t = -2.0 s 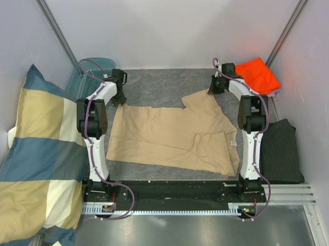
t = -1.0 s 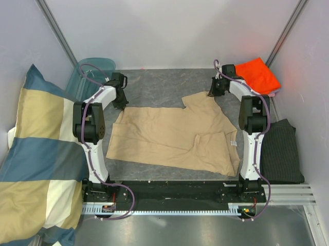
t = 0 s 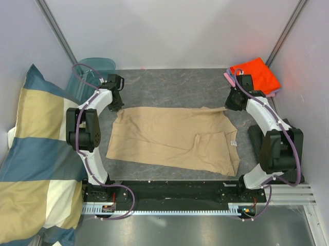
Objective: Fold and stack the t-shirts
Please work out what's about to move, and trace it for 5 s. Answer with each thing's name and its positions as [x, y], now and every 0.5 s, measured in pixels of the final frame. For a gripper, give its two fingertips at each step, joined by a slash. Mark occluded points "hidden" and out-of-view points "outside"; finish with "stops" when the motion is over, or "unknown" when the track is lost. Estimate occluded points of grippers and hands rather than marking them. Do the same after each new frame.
tan t-shirt: [175, 138] [174, 140] [173, 143] [172, 146] [173, 147] stops
robot's left gripper: [117, 111]/[117, 111] [110, 109]/[110, 109] [109, 113]/[109, 113] [108, 117]/[108, 117] [108, 122]/[108, 122] [108, 128]/[108, 128] [103, 134]/[105, 133] [92, 137]/[98, 131] [95, 134]/[100, 128] [98, 135]/[103, 129] [99, 135]/[104, 129]
robot's right gripper: [227, 107]/[227, 107] [232, 114]/[232, 114] [231, 129]/[231, 129] [233, 136]/[233, 136] [231, 146]/[231, 146] [230, 151]/[230, 151] [227, 150]/[235, 155] [227, 145]/[234, 149] [214, 135]/[221, 137] [202, 136]/[210, 138] [203, 137]/[207, 138]

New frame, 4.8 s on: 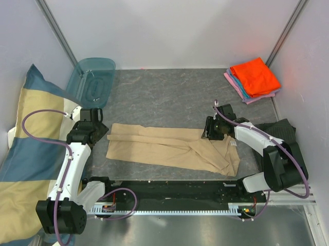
robot's left gripper: [99, 135]/[104, 129] [99, 136]/[105, 130] [101, 135]/[106, 130] [102, 135]/[107, 130] [102, 136]/[108, 131] [102, 136]/[108, 131] [112, 121]/[118, 117] [163, 117]/[177, 118] [195, 116]/[205, 125] [202, 119]/[208, 129] [201, 126]/[206, 136]
robot's right gripper: [202, 137]/[209, 138] [205, 137]/[205, 137] [202, 138]/[202, 138] [199, 153]/[199, 153] [193, 160]/[194, 160] [186, 158]/[195, 158] [196, 135]/[207, 137] [214, 125]/[230, 132] [220, 120]/[236, 128] [220, 123]/[236, 131] [220, 125]/[236, 132]

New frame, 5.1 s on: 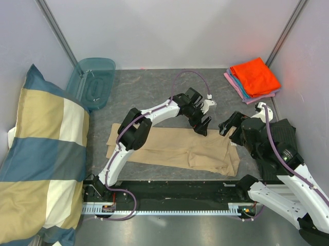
tan t-shirt: [174, 148] [174, 148] [176, 147] [178, 146] [179, 134] [165, 118] [157, 112] [153, 111] [152, 110] [152, 111] [160, 119]
robot's left gripper: [202, 126]/[207, 136] [205, 128]/[209, 137] [207, 134]/[208, 136] [210, 134]/[210, 134] [201, 111]/[201, 111] [170, 87]/[170, 87] [165, 85]/[165, 85] [153, 82]/[155, 77] [147, 85]/[150, 73] [143, 88]/[146, 76] [142, 89]/[146, 77]
robot's right gripper: [220, 125]/[236, 132] [221, 127]/[237, 134] [222, 128]/[238, 136] [222, 129]/[238, 136] [221, 131]/[237, 138] [218, 132]/[234, 139] [200, 143]/[214, 149] [178, 140]/[192, 144] [150, 142]/[163, 145] [142, 142]/[148, 144] [154, 147]/[154, 147]

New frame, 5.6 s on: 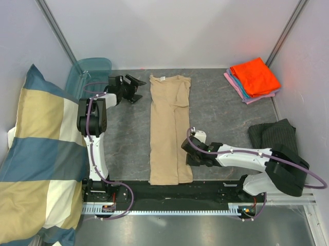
tan t-shirt: [170, 129] [173, 131] [173, 131] [173, 131] [173, 131] [173, 131] [173, 131] [173, 131] [173, 130] [172, 121] [172, 115]
robot's left gripper: [141, 96]/[145, 84] [139, 108]/[146, 97] [150, 131]/[162, 123] [140, 154]/[154, 147] [146, 173]/[160, 169] [150, 183]/[162, 179] [157, 181]/[160, 180] [158, 180]/[159, 180] [160, 176]/[160, 176] [159, 157]/[159, 157] [163, 126]/[163, 126]
robot's right gripper: [188, 162]/[188, 162] [190, 161]/[199, 162] [192, 156]/[204, 157] [195, 168]/[205, 169] [191, 173]/[201, 174] [190, 179]/[199, 180] [191, 181]/[200, 182] [194, 182]/[196, 182] [192, 178]/[192, 178] [184, 153]/[184, 153] [189, 134]/[189, 134]

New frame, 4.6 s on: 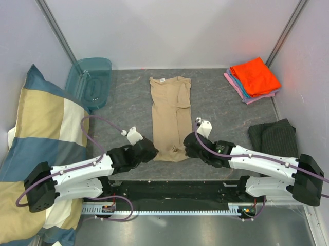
tan t-shirt: [172, 119] [172, 114] [172, 112] stops
robot's left gripper: [157, 150]/[157, 150] [163, 123]/[163, 123] [164, 117]/[164, 117] [161, 115]/[161, 115] [161, 114]/[161, 114] [153, 116]/[164, 110] [144, 108]/[157, 100] [142, 136]/[155, 129] [150, 140]/[162, 134] [155, 142]/[164, 137] [157, 142]/[160, 140]
robot's right gripper: [187, 148]/[187, 148] [188, 130]/[188, 130] [185, 117]/[185, 117] [184, 114]/[184, 114] [186, 114]/[186, 114] [185, 109]/[192, 111] [194, 103]/[203, 106] [192, 136]/[203, 139] [190, 138]/[200, 142] [189, 137]/[197, 140] [188, 136]/[195, 139]

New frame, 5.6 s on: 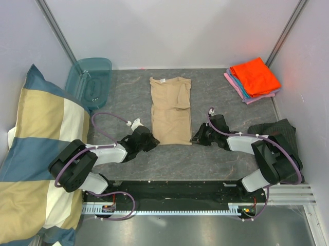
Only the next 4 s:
tan t-shirt: [171, 111] [171, 116] [170, 120] [170, 125] [169, 129] [169, 134] [168, 137] stops
robot's left gripper: [158, 142]/[159, 142] [158, 144]/[159, 143] [158, 164]/[159, 164] [150, 169]/[151, 169] stops
robot's right gripper: [191, 141]/[192, 141] [192, 144]/[192, 144] [199, 153]/[199, 153] [206, 161]/[206, 161] [199, 162]/[207, 165] [186, 169]/[198, 169] [184, 169]/[192, 171] [182, 173]/[189, 174] [181, 174]/[187, 175]

